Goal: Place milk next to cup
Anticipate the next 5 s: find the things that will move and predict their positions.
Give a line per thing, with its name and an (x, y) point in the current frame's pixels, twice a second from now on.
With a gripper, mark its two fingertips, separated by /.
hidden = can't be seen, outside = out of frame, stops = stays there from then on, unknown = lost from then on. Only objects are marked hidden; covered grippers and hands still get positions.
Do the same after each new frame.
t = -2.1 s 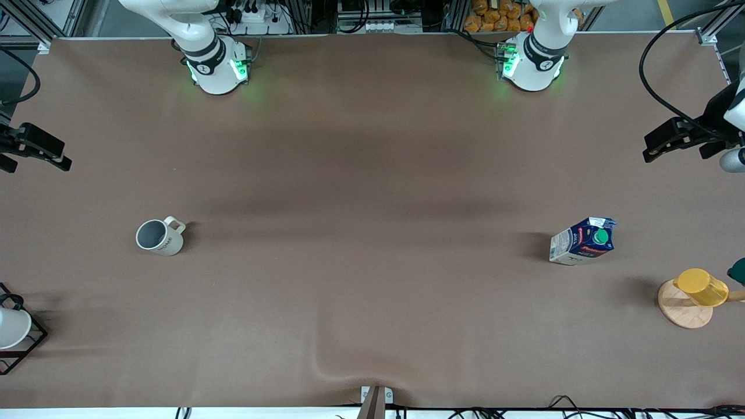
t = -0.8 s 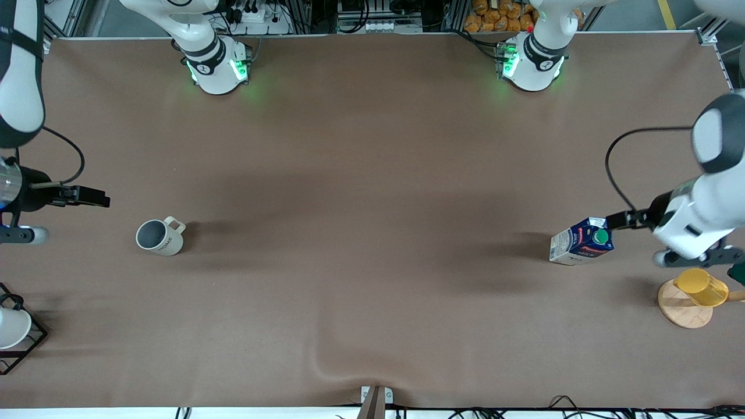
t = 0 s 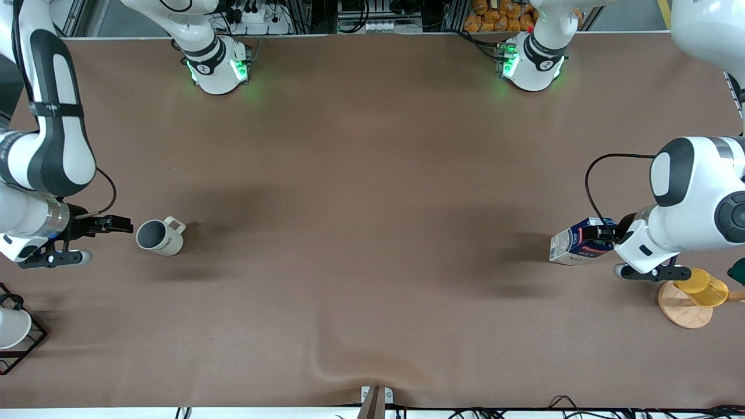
white mug with grey interior: (160, 236) (161, 236) (160, 238) (160, 240) (184, 236) (244, 232) (303, 229) (351, 235) (366, 239) stops
blue and white milk carton: (582, 241) (582, 241) (582, 241) (581, 245) (577, 251) (565, 244) (553, 238) (533, 230) (506, 217) (470, 196) hidden
robot's left gripper: (588, 237)/(626, 237) (581, 237)/(618, 237) (585, 237)/(609, 237) (588, 238)/(603, 238) (586, 244)/(602, 245) (574, 229)/(591, 231) (562, 227)/(579, 229) (542, 218)/(559, 220) (517, 206)/(534, 208) (478, 186)/(494, 187) (424, 169)/(439, 169)
robot's right gripper: (94, 232)/(130, 229) (109, 239)/(137, 235) (116, 241)/(138, 239) (129, 239)/(136, 238) (156, 230)/(158, 231) (203, 221)/(205, 222) (290, 217)/(291, 218) (347, 221)/(348, 222) (356, 225)/(357, 226) (349, 214)/(360, 227) (295, 205)/(315, 234)

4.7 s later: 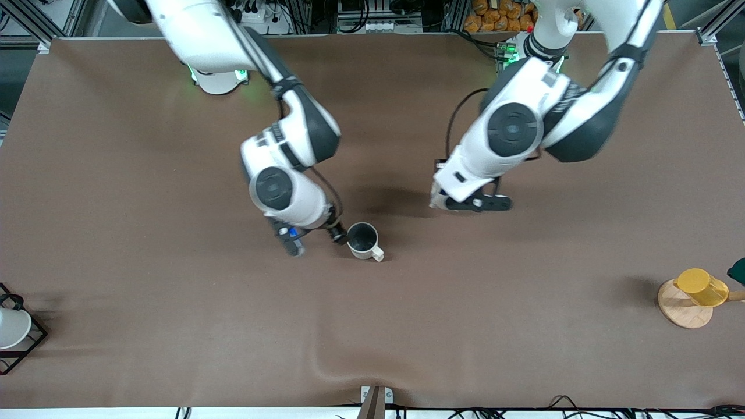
blue and white milk carton: (449, 186) hidden (381, 193) (377, 194) (371, 197) stops
robot's left gripper: (453, 175)/(468, 175) (398, 169)/(413, 168) (378, 181)/(392, 180) (371, 184)/(385, 184) (367, 186)/(380, 186) (361, 191)/(387, 190) (365, 193)/(402, 190) (493, 207)/(539, 205) (573, 205)/(618, 202) (600, 176)/(647, 170) (610, 168)/(656, 160)
robot's right gripper: (328, 208)/(344, 232) (252, 191)/(276, 219) (156, 206)/(190, 224) (84, 219)/(121, 227) (48, 193)/(87, 201) (54, 179)/(93, 186) (53, 179)/(92, 186) (38, 179)/(84, 186) (49, 177)/(88, 190) stops

